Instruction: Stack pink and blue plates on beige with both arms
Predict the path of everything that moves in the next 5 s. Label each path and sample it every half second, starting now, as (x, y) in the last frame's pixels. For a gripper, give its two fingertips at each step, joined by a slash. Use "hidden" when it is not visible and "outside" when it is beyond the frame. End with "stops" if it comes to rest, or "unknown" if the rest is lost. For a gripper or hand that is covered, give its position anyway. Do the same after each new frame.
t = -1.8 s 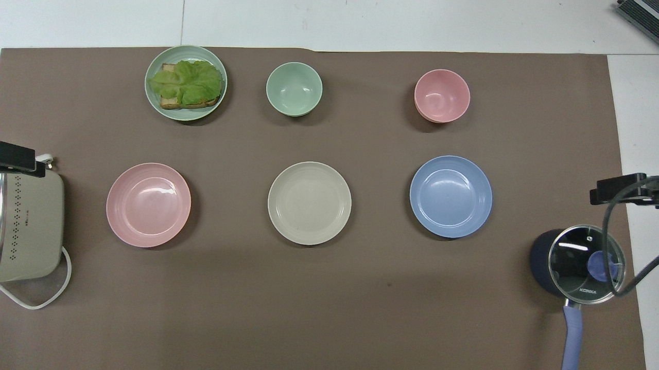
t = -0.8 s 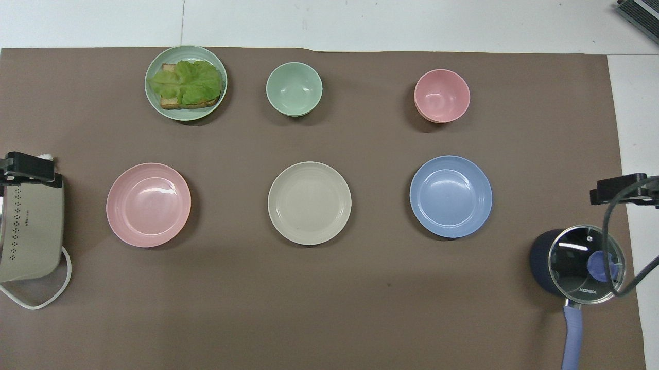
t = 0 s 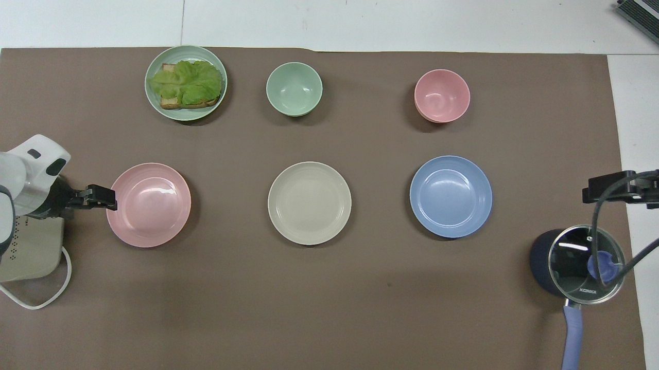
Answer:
pink plate: (148, 205) (148, 205) (149, 205) (152, 208) (156, 205) (200, 200) (255, 195) (289, 201) (309, 206) stops
robot's left gripper: (112, 203)/(70, 212) (120, 206)/(82, 213) (123, 211)/(92, 217) (110, 213)/(107, 214) (109, 207)/(107, 208) (161, 203)/(159, 204) (216, 203)/(214, 204) (260, 216)/(259, 216) (268, 216)/(267, 216) (277, 215)/(268, 218) (285, 204)/(251, 216)

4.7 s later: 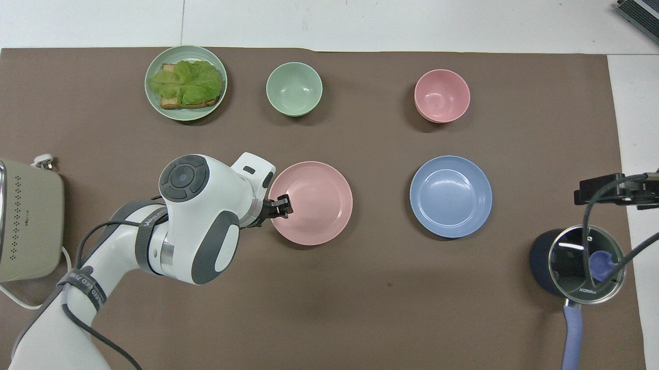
robot's left gripper: (282, 212)/(260, 219) (267, 194)/(231, 206) (182, 181)/(142, 190) (125, 185)/(79, 191) (89, 181)/(36, 186) (63, 183)/(4, 188) (52, 187)/outside (45, 186)/outside stops
robot's right gripper: (638, 202)/(579, 198) (636, 199)/(578, 194) (633, 194)/(576, 189) (634, 192)/(577, 192) (588, 188)/(540, 187) (548, 184)/(508, 183) (522, 197)/(486, 197) (510, 202)/(477, 201) (499, 202)/(483, 202) (495, 198)/(493, 198) (493, 179)/(491, 179)

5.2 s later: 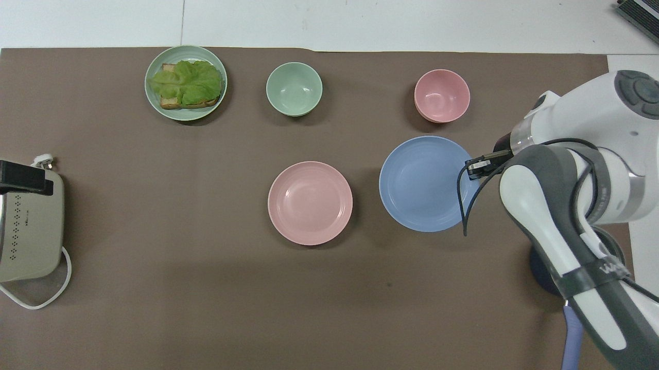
blue plate: (428, 184) (384, 189) (331, 197) (323, 202) (320, 203) (311, 207) stops
robot's right gripper: (472, 175)/(470, 175) (405, 184)/(403, 184) (371, 192)/(369, 193) (364, 197)/(362, 198) (355, 201)/(353, 201) (352, 203)/(350, 203) (354, 201)/(351, 201) (368, 199)/(338, 201) (404, 177)/(365, 180) (455, 164)/(413, 165) (519, 153)/(472, 147)

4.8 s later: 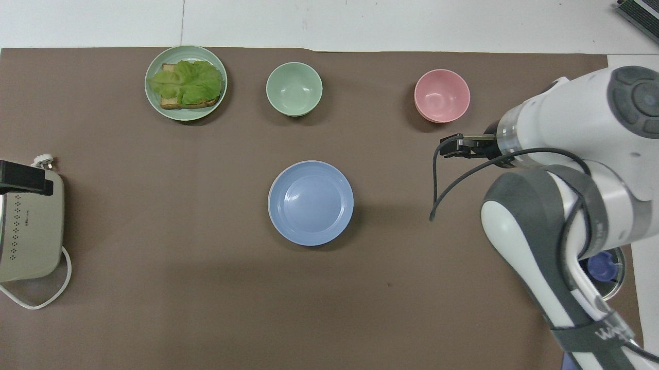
robot's right gripper: (493, 155)/(448, 152) (546, 159)/(495, 152) (606, 166)/(546, 158) outside/(599, 175) (649, 186)/(587, 182) (649, 190)/(588, 192) (649, 191)/(588, 191) (653, 191)/(592, 191) (656, 197)/(595, 199) stops

